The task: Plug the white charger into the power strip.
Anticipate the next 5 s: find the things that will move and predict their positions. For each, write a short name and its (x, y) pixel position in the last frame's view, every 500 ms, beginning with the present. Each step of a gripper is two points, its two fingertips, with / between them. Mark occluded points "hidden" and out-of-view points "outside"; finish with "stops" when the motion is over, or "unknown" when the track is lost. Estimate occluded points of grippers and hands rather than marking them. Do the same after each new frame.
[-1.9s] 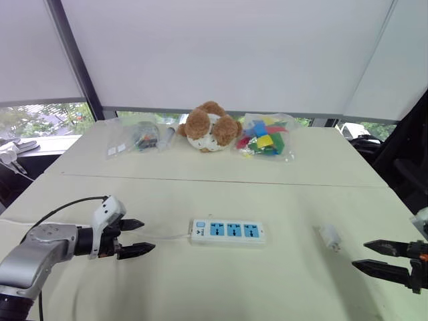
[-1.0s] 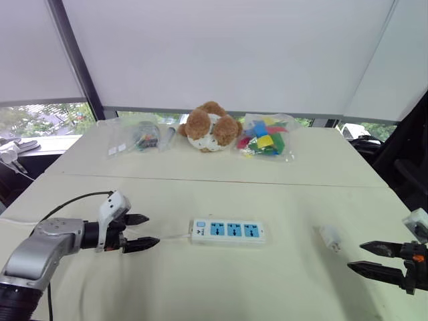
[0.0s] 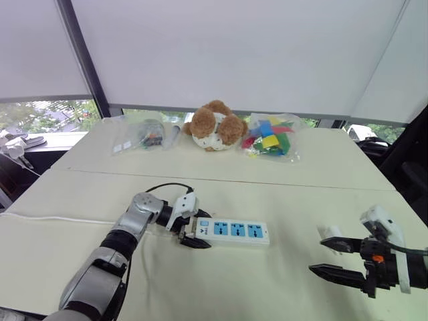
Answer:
white charger: (334, 239) (337, 241) (341, 242) (345, 244) (346, 244) (346, 241) (286, 202) (258, 217) (254, 227) (253, 231) (252, 234)
white power strip with blue sockets: (232, 232) (235, 236) (238, 240) (242, 240) (243, 239) (243, 238) (241, 240) (231, 239) (228, 239) stops
left gripper: (211, 246)/(213, 218) (214, 250)/(215, 222) (217, 253)/(218, 226) (222, 255)/(220, 227) (224, 255)/(221, 227) (225, 253)/(221, 226) (220, 251)/(221, 224) (209, 249)/(213, 222) (205, 249)/(210, 222) stops
right gripper: (308, 267)/(320, 242) (320, 243)/(329, 228) (333, 220)/(339, 213) (334, 230)/(341, 223) (332, 238)/(343, 230) (331, 238)/(343, 231) (276, 199)/(285, 191) (248, 215)/(255, 205) (245, 226)/(251, 216) (244, 231)/(251, 220) (243, 234)/(250, 223)

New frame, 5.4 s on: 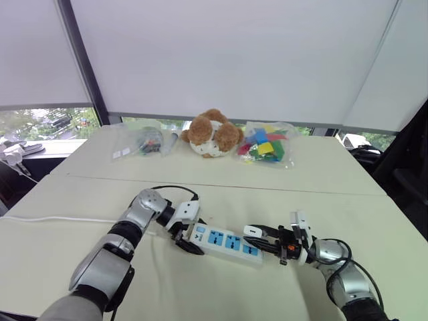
white charger: (251, 237) (250, 240) (248, 242) (249, 243) (250, 243) (253, 242) (255, 242) (255, 243) (255, 244) (261, 245) (263, 245)
white power strip with blue sockets: (227, 244) (225, 247) (224, 249) (224, 250) (226, 250) (228, 250) (230, 249) (230, 249) (230, 250) (232, 249) (235, 247)
left gripper: (205, 253)/(209, 227) (203, 257)/(207, 230) (202, 259)/(206, 232) (203, 261)/(206, 234) (205, 261)/(208, 234) (207, 260)/(210, 233) (209, 260)/(212, 232) (208, 260)/(212, 232) (208, 260)/(212, 233) (211, 259)/(214, 232) (213, 256)/(217, 229)
right gripper: (243, 237)/(249, 225) (242, 240)/(247, 229) (240, 242)/(246, 230) (240, 243)/(245, 232) (242, 243)/(248, 231) (244, 242)/(250, 231) (246, 242)/(252, 231) (246, 243)/(251, 231) (246, 245)/(251, 232) (248, 248)/(252, 234) (250, 260)/(257, 237)

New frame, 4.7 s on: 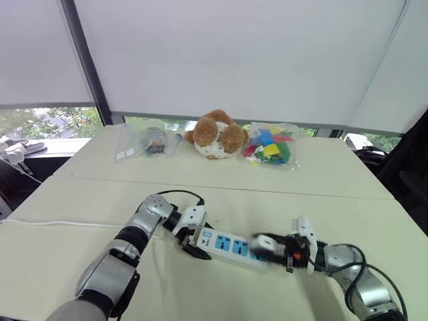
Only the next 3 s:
white charger: (263, 245) (263, 244) (262, 239) (262, 236) (259, 236) (258, 233) (257, 228)
white power strip with blue sockets: (233, 249) (236, 245) (235, 242) (234, 242) (232, 243) (232, 239) (230, 235)
left gripper: (212, 259)/(215, 231) (213, 255)/(218, 227) (213, 252)/(217, 225) (212, 252)/(216, 225) (211, 253)/(214, 226) (211, 251)/(213, 224) (200, 235)/(200, 209)
right gripper: (249, 249)/(252, 235) (250, 267)/(259, 238) (247, 248)/(257, 220) (251, 237)/(257, 223) (249, 236)/(252, 225) (253, 249)/(260, 224) (278, 255)/(289, 226)

